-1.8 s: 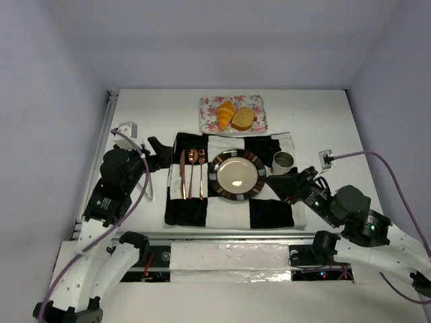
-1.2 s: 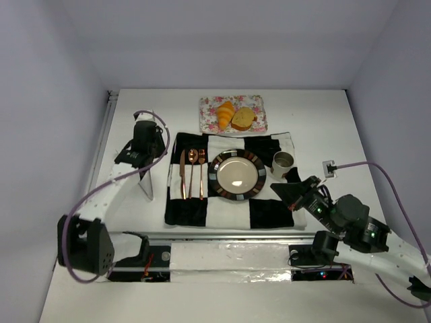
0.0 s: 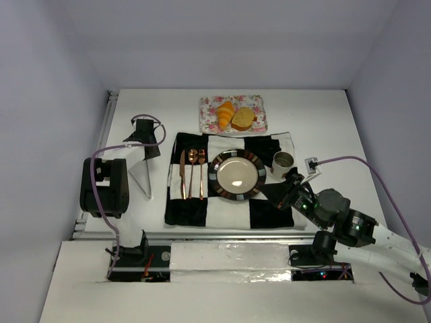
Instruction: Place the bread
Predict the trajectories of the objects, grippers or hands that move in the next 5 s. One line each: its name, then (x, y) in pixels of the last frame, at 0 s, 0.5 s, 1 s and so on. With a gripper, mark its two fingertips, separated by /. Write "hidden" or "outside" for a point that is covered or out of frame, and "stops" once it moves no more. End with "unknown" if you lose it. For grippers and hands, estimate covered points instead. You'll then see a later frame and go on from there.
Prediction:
metal tongs: (139, 171) (153, 161) (167, 151) (178, 159) (183, 169) (185, 167) (199, 152) (226, 132) (253, 125) (262, 129) (259, 133)
robot's left gripper: (144, 156)/(152, 153) (152, 151)/(152, 151) (168, 125)/(168, 125) (182, 147)/(182, 147) (186, 155)/(186, 155) (186, 157)/(185, 158) (186, 156)/(189, 166) (172, 155)/(187, 161) (164, 160)/(182, 165) (167, 162)/(185, 169) (167, 162)/(186, 170)
robot's right gripper: (258, 185)/(259, 185) (252, 185)/(259, 185) (201, 182)/(215, 179) (171, 179)/(183, 176) (168, 187)/(172, 184) (172, 187)/(174, 185) (185, 176)/(190, 175) (217, 146)/(224, 148) (247, 135)/(255, 139) (255, 143)/(263, 147) (251, 146)/(258, 149)

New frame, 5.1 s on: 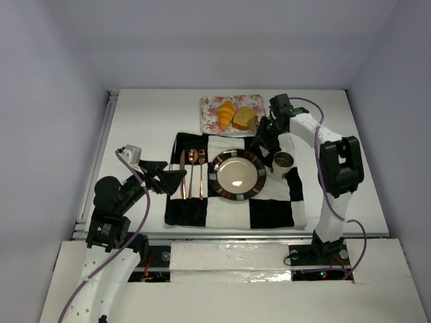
metal tongs: (259, 134) (258, 150) (256, 175) (254, 190) (246, 163) (239, 140) (235, 131) (236, 133) (251, 161) (266, 192) (267, 185)
slice of bread: (244, 118) (240, 130) (234, 152) (229, 173) stops
croissant: (226, 114) (226, 114) (226, 114) (226, 114) (226, 114) (226, 114) (226, 114) (227, 115) (235, 134) (251, 164) (253, 171)
robot's right gripper: (251, 145)/(255, 148) (256, 140)/(259, 142) (247, 198)/(250, 198) (244, 214)/(252, 216) (238, 180)/(248, 181) (232, 142)/(241, 144) (229, 143)/(239, 145) (230, 145)/(236, 146) (242, 167)/(247, 168) (261, 205)/(265, 206) (256, 207)/(267, 211)

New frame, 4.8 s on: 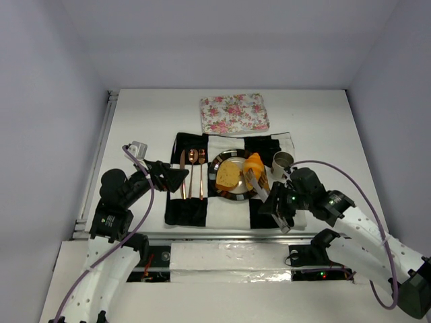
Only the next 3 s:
metal tongs: (268, 199) (265, 157) (286, 110) (303, 115) (315, 128) stops
robot's right gripper: (258, 212)/(266, 215) (258, 190)/(264, 192) (274, 116)/(280, 119) (302, 132)/(309, 134) (306, 135)/(324, 140) (313, 98)/(326, 109) (299, 149)/(299, 149)

